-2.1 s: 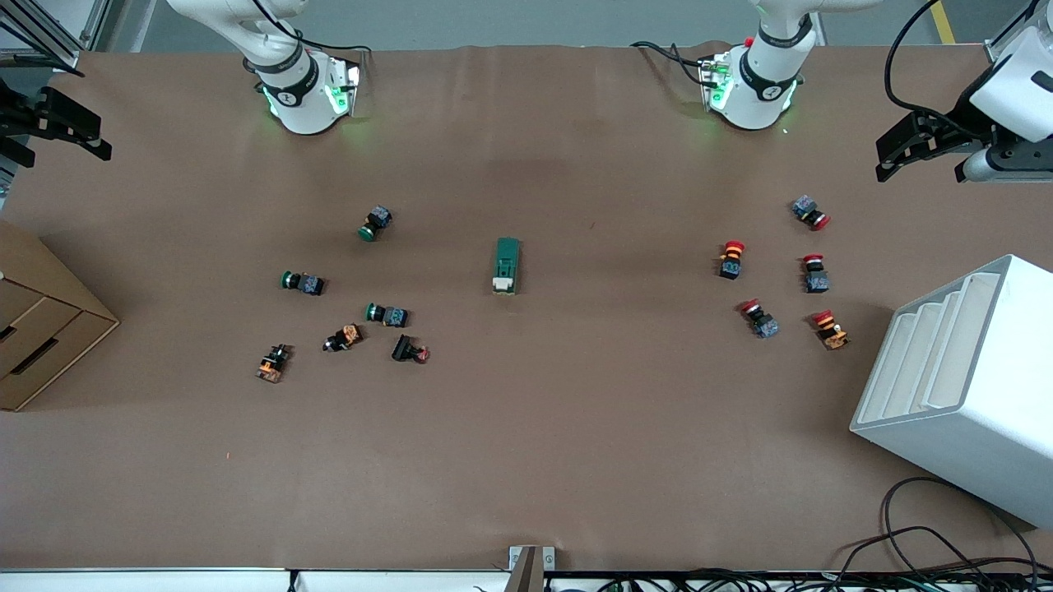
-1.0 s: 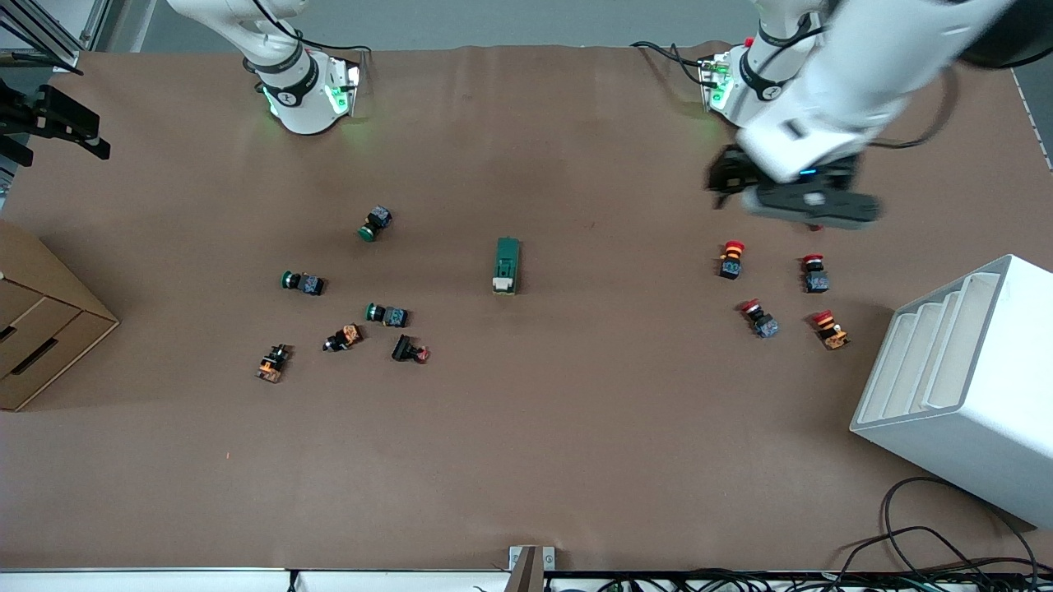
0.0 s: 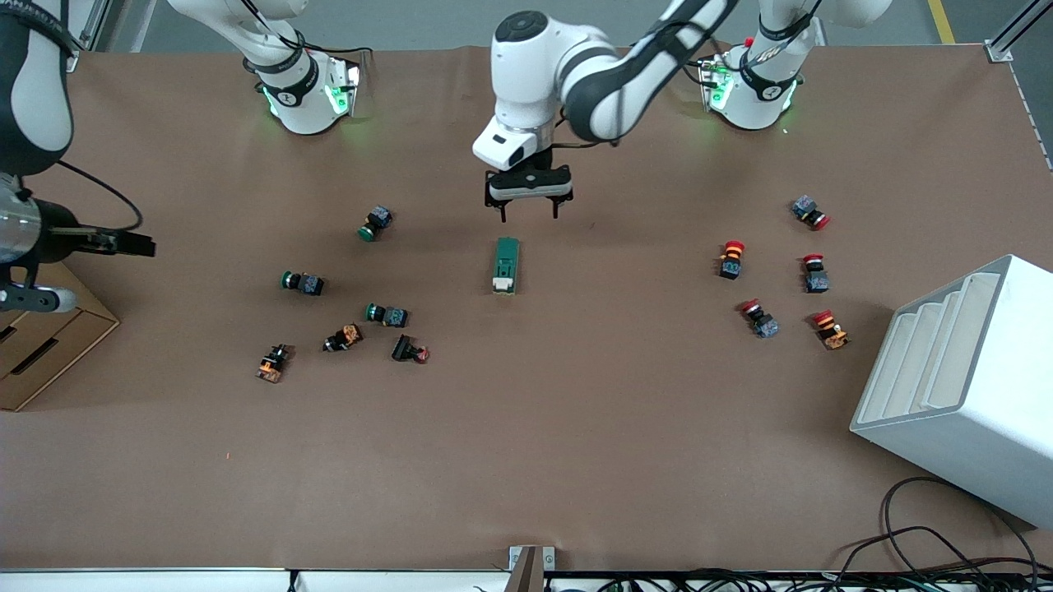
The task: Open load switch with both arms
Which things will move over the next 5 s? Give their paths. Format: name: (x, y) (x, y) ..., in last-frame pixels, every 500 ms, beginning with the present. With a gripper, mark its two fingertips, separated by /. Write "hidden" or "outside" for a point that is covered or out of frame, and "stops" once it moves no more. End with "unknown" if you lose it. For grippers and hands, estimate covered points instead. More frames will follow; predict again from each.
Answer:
robot's left gripper: (505, 219)/(552, 215) (491, 228)/(533, 225) (490, 241)/(529, 245) stops
robot's right gripper: (98, 242)/(158, 249) (240, 249)/(281, 284) (392, 253)/(408, 301) (469, 270)/(470, 315) (485, 267)/(487, 310) (499, 252)/(504, 294) (496, 240)/(503, 282) (496, 235)/(504, 276) (497, 228)/(506, 270) (498, 218)/(508, 259) (496, 214)/(507, 255)

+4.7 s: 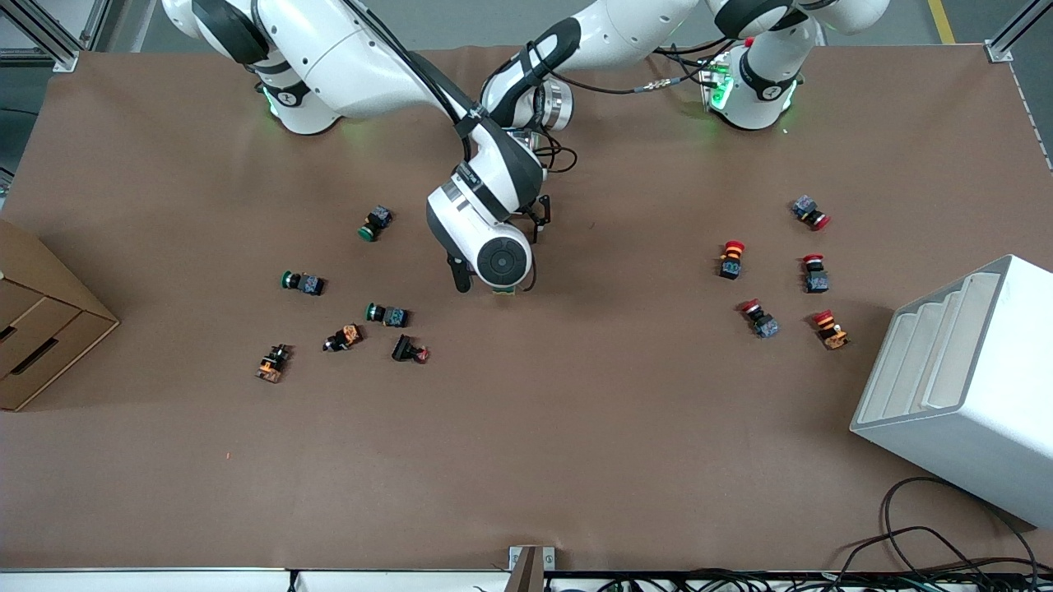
robot's right gripper: (497, 216)/(507, 257) (497, 212)/(508, 253) (498, 211)/(509, 252) (498, 211)/(509, 252) (486, 215)/(501, 256) (407, 264)/(439, 300) (258, 312)/(309, 328) (118, 296)/(176, 299) (85, 284)/(146, 286) (87, 269)/(150, 268) (97, 268)/(158, 266)

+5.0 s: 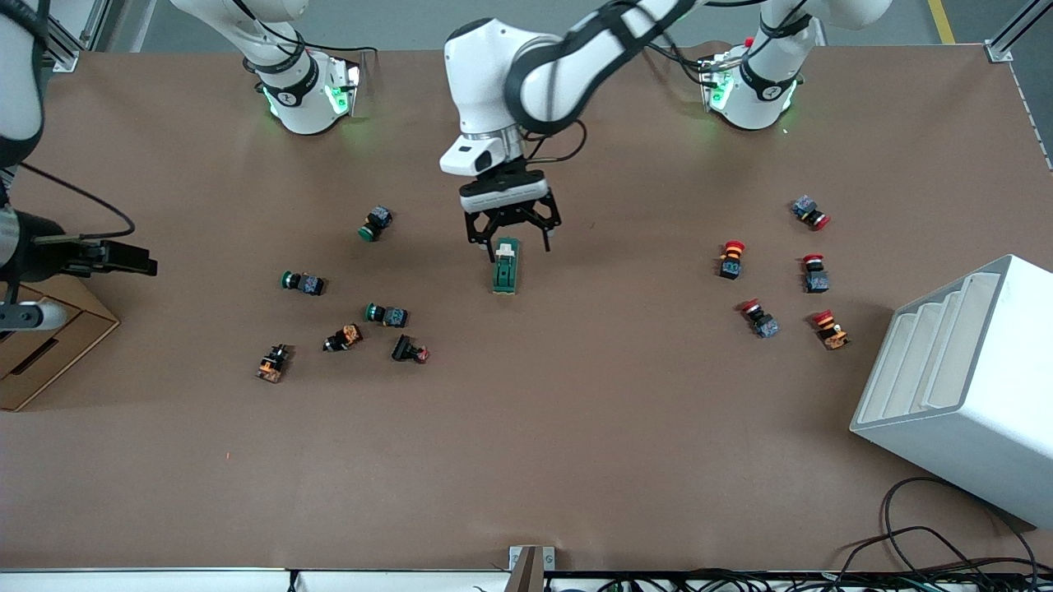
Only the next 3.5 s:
robot's left gripper: (496, 261)/(546, 250) (539, 277)/(595, 264) (639, 261)/(702, 244) (715, 252)/(785, 240) (803, 226)/(882, 224) (865, 181)/(943, 189) (872, 150)/(946, 158) (873, 156)/(946, 163)
robot's right gripper: (97, 268)/(158, 266) (76, 226)/(141, 222) (52, 182)/(121, 179) (42, 169)/(113, 166) (49, 170)/(118, 166) stops

